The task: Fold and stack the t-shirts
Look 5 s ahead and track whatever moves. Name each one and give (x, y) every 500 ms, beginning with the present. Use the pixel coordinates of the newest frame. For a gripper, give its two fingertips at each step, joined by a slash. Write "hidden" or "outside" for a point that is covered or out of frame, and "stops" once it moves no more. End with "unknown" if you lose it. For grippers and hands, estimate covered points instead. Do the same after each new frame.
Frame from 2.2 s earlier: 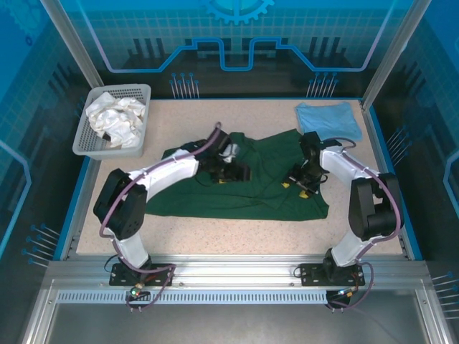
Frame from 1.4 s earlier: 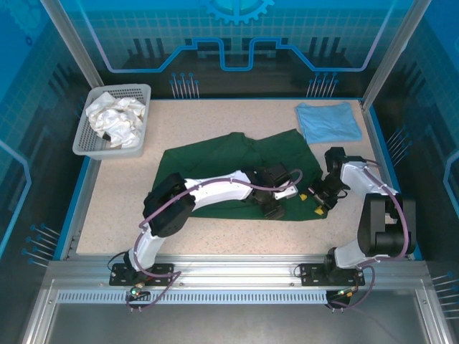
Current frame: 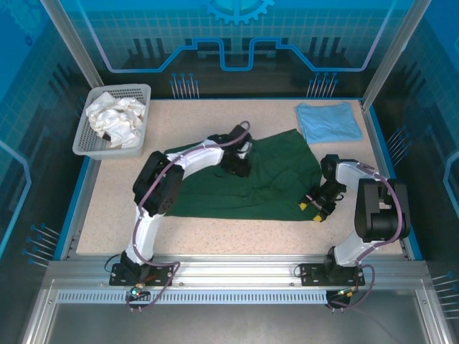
dark green t-shirt: (242, 180) (242, 180) (242, 180) (242, 180) (242, 179) (242, 179) (241, 180) (240, 181) (240, 182) (239, 186) (238, 193)
robot's left gripper: (238, 172)/(246, 174) (263, 186)/(274, 195) (262, 186)/(271, 195) (262, 181)/(262, 181) (239, 167)/(243, 169) (219, 169)/(229, 172) (188, 206)/(196, 204) (175, 209)/(185, 202) (181, 183)/(193, 176) (173, 209)/(184, 200) (165, 206)/(179, 193)
robot's right gripper: (304, 210)/(314, 218) (303, 209)/(314, 218) (303, 209)/(314, 218) (303, 209)/(313, 217) (303, 208)/(314, 217) (305, 192)/(314, 199) (282, 174)/(289, 179) (283, 168)/(299, 181) (276, 172)/(295, 185) (282, 205)/(301, 219) (285, 185)/(305, 199)

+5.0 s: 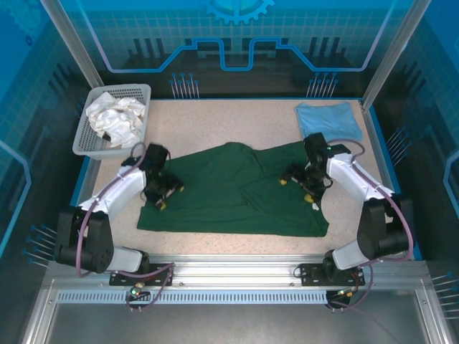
robot's left gripper: (165, 204)/(179, 191) (178, 179)/(185, 169) (179, 184)/(185, 175) (180, 185)/(186, 178) (181, 182)/(183, 181) (182, 179)/(182, 179) (181, 173)/(181, 173) stops
robot's right gripper: (284, 184)/(304, 198) (277, 148)/(294, 161) (274, 142)/(290, 153) (274, 145)/(289, 156) (278, 150)/(292, 160) (305, 161)/(312, 166) (305, 160)/(311, 165) (310, 161)/(316, 165) (309, 162)/(315, 166) stops

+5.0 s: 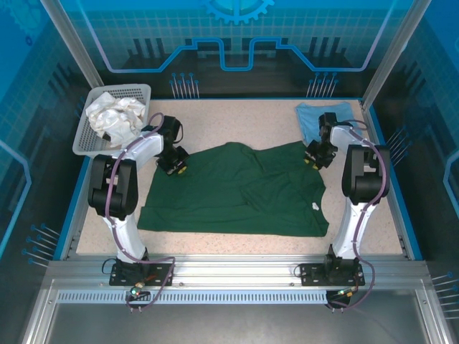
robot's left gripper: (182, 171)/(182, 170) (182, 170)/(182, 170) (183, 170)/(183, 170) (184, 170)/(184, 170) (183, 166)/(184, 166) (183, 164)/(183, 164) (184, 164)/(184, 164) (180, 138)/(180, 138) (164, 133)/(165, 132) (160, 140)/(160, 140) (159, 147)/(160, 146)
robot's right gripper: (308, 163)/(313, 166) (307, 162)/(312, 165) (306, 160)/(312, 164) (308, 162)/(310, 164) (308, 162)/(309, 163) (307, 161)/(310, 163) (309, 159)/(309, 159) (304, 130)/(304, 130) (298, 114)/(298, 115) (300, 122)/(300, 122) (306, 147)/(306, 147)

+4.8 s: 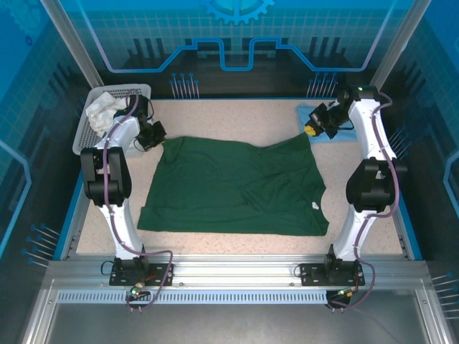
dark green t-shirt: (236, 188) (235, 192) (235, 197) stops
robot's left gripper: (161, 142)/(162, 142) (157, 139)/(157, 139) (152, 159)/(152, 159) (145, 174)/(147, 173) (143, 174)/(150, 172) (184, 160)/(191, 156) (239, 170)/(240, 170) (255, 190)/(255, 190) (264, 199)/(267, 195) (264, 207)/(269, 203) (267, 207)/(270, 204)
robot's right gripper: (305, 131)/(305, 131) (306, 159)/(306, 159) (312, 178)/(312, 178) (316, 189)/(316, 189) (315, 198)/(315, 198) (318, 194)/(326, 200) (305, 168)/(310, 172) (307, 163)/(314, 169) (300, 168)/(309, 176) (299, 187)/(309, 195) (298, 189)/(307, 196)

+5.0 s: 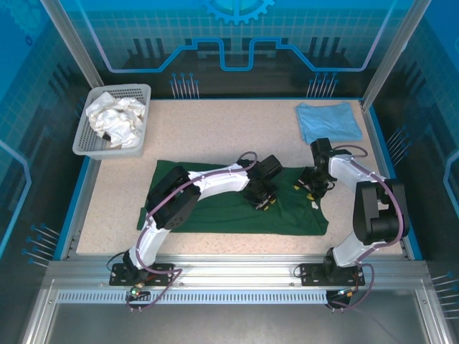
dark green t-shirt: (235, 199) (235, 199) (235, 199) (235, 199) (235, 199) (235, 199) (225, 196) (216, 185) (217, 182) (215, 176) (211, 168)
robot's left gripper: (267, 207)/(270, 204) (268, 208)/(269, 206) (272, 196)/(273, 196) (259, 200)/(259, 200) (226, 204)/(241, 201) (189, 164)/(196, 162) (160, 173)/(167, 169) (150, 181)/(161, 173) (175, 183)/(187, 180) (170, 198)/(184, 195) (160, 194)/(178, 190)
robot's right gripper: (298, 189)/(307, 196) (298, 191)/(307, 198) (299, 194)/(308, 200) (299, 194)/(308, 200) (301, 192)/(311, 198) (298, 170)/(306, 176) (273, 166)/(283, 169) (252, 135)/(262, 140) (267, 132)/(278, 139) (267, 150)/(278, 156) (255, 119)/(267, 128)

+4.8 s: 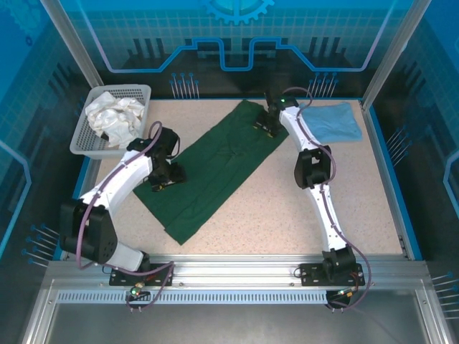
dark green t-shirt: (211, 168) (211, 168) (212, 168) (226, 170) (243, 175) (244, 177) (244, 177) (244, 177) (244, 176) (245, 179) (247, 171)
robot's left gripper: (164, 187)/(181, 182) (162, 192)/(175, 188) (159, 194)/(170, 189) (179, 202)/(190, 196) (212, 224)/(225, 217) (198, 207)/(212, 199) (182, 229)/(192, 224) (187, 228)/(195, 223) (191, 227)/(195, 225) (197, 233)/(197, 233) (205, 220)/(205, 220)
robot's right gripper: (256, 128)/(267, 135) (252, 118)/(264, 126) (207, 196)/(217, 198) (235, 190)/(246, 193) (261, 188)/(276, 193) (267, 194)/(284, 203) (269, 242)/(282, 249) (261, 249)/(271, 253) (263, 250)/(264, 250) (269, 248)/(269, 248) (279, 236)/(279, 236)

